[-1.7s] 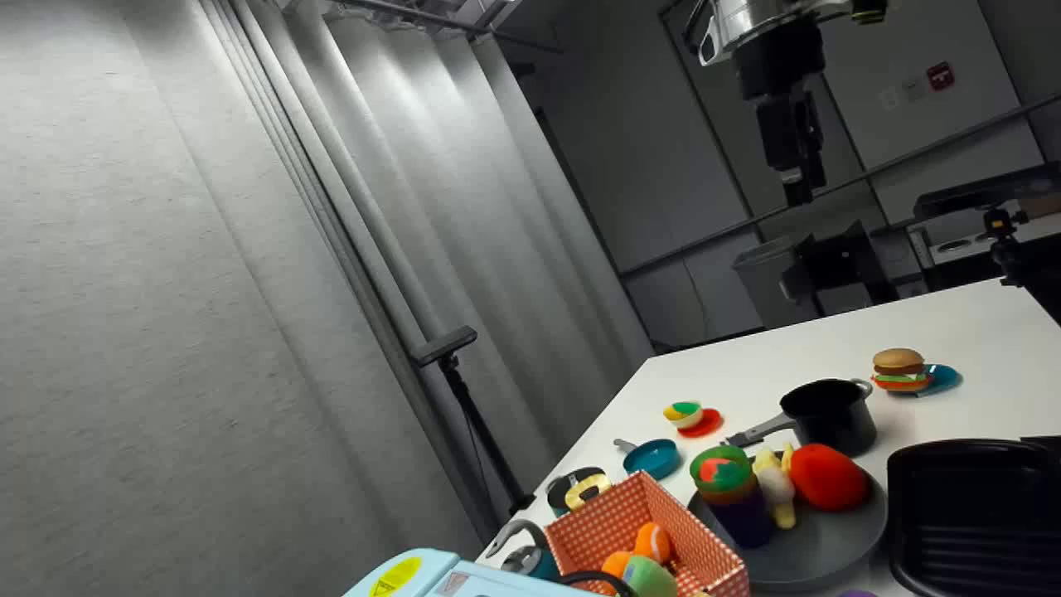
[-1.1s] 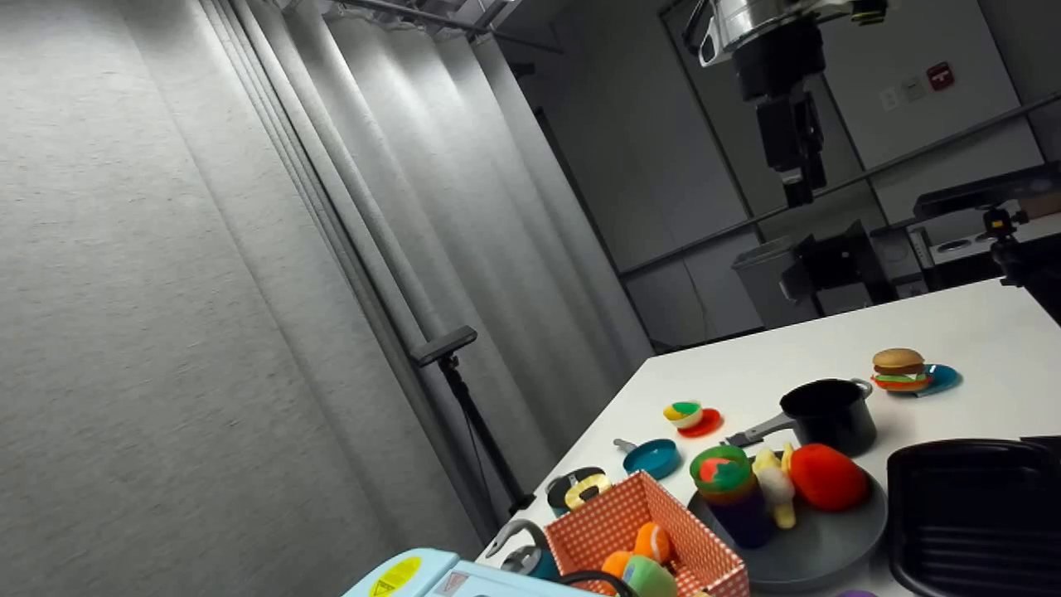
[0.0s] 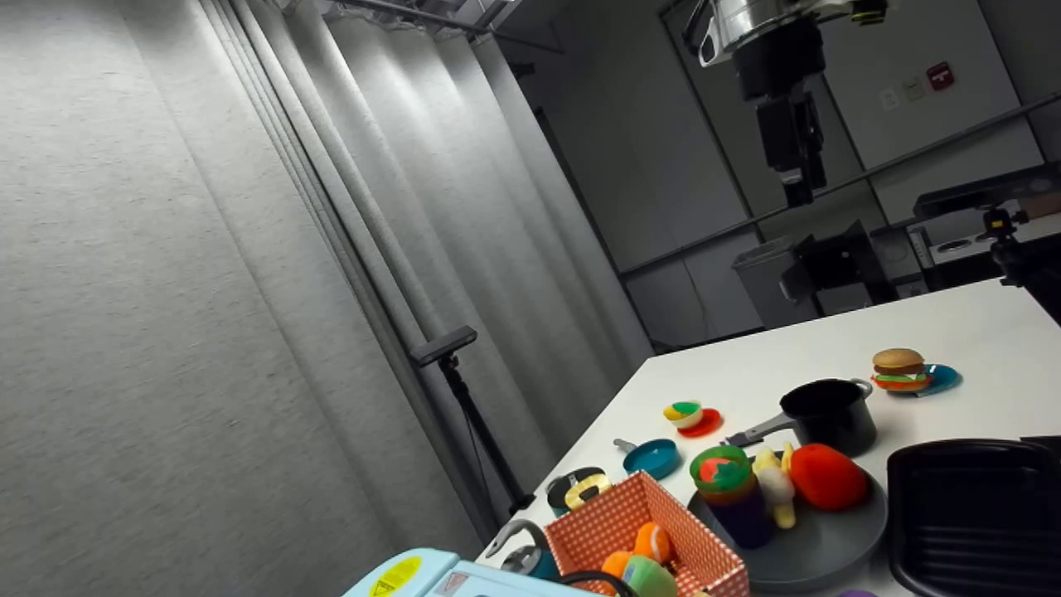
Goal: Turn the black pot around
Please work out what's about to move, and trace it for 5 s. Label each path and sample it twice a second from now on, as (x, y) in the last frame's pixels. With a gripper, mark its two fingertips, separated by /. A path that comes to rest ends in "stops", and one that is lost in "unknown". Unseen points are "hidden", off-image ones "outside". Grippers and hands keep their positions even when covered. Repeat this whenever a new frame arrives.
gripper: (816, 187)/(803, 204) (816, 187)/(803, 204) (816, 187)/(803, 205) (816, 186)/(805, 205) (815, 188)/(809, 206) (815, 189)/(809, 206) (816, 190)/(809, 209) (797, 223)/(783, 249) (808, 263)/(782, 294) (818, 285)/(783, 316) (833, 299)/(797, 331)

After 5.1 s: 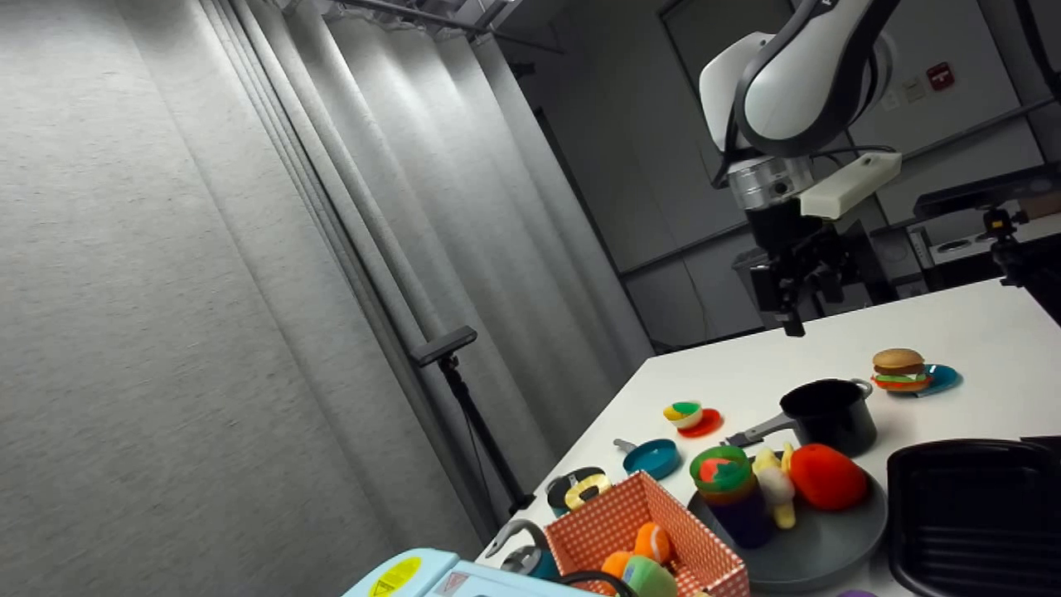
gripper: (834, 301)/(799, 333) (839, 312)/(818, 343) (837, 315)/(818, 346) (843, 325)/(826, 357) (834, 344)/(817, 377) (826, 359)/(808, 391) (807, 375)/(788, 407) (809, 389)/(791, 422) (814, 397)/(797, 429) (816, 412)/(808, 427) (805, 408)/(803, 411)

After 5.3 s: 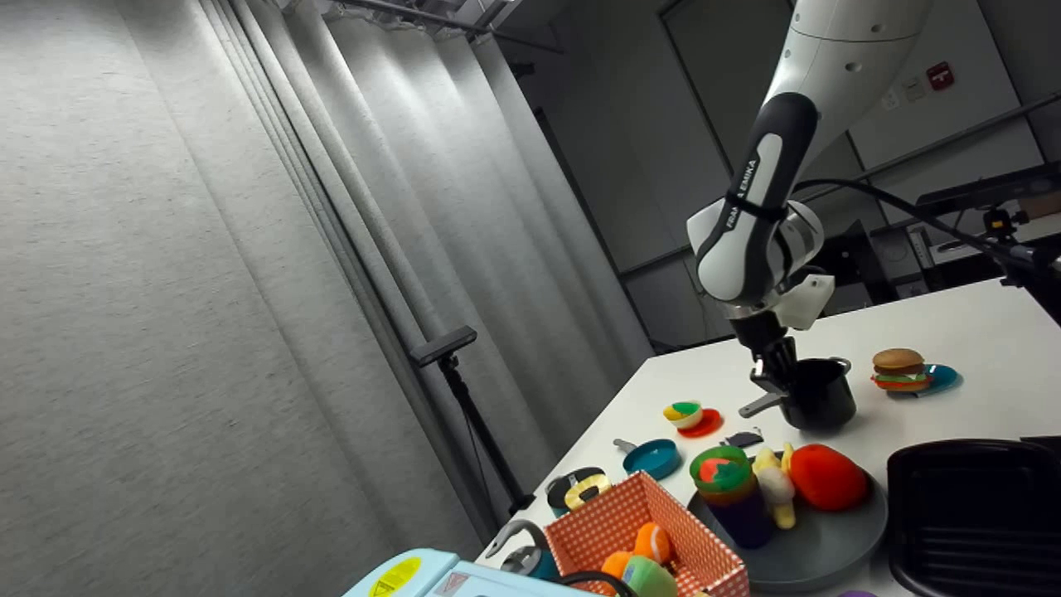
black pot with gray handle: (811, 395) (778, 391) (766, 391) (775, 395) (786, 401) (773, 408) (771, 404) (772, 397) (778, 399) (789, 415) (790, 415)
gripper: (796, 401)/(795, 404) (768, 394)/(768, 397) (774, 389)/(776, 390) (796, 383)/(800, 383) (812, 380)/(817, 379) (800, 389)/(805, 387) (788, 365)/(794, 363) (792, 365)/(797, 364) (803, 382)/(808, 381) (807, 394)/(823, 390) (789, 393)/(835, 382)

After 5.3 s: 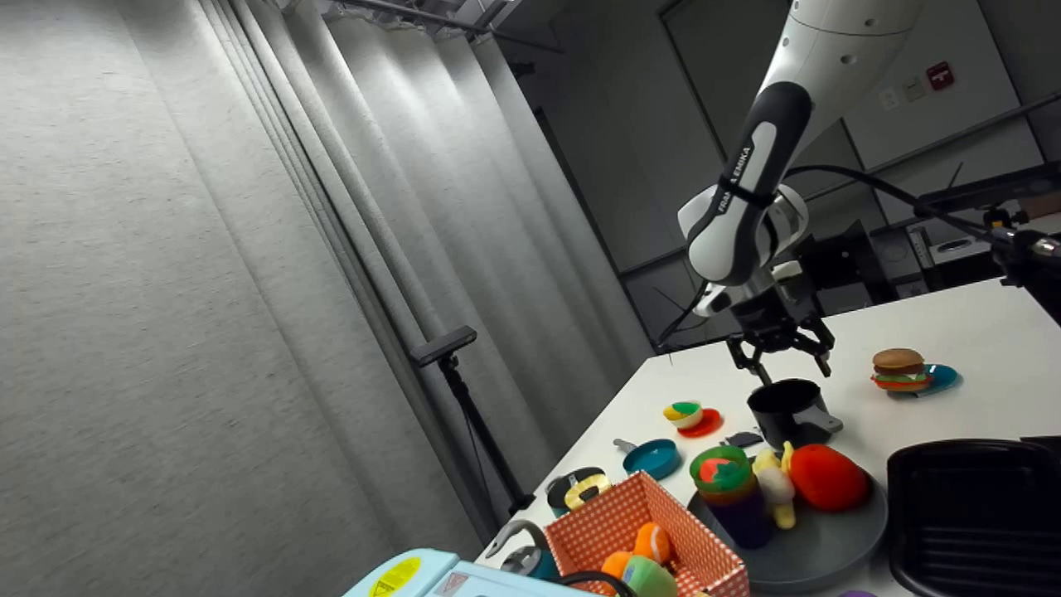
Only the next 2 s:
gripper: (774, 384)/(828, 373) (752, 368)/(803, 365) (729, 365)/(767, 370) (720, 359)/(738, 376) (739, 357)/(750, 379)

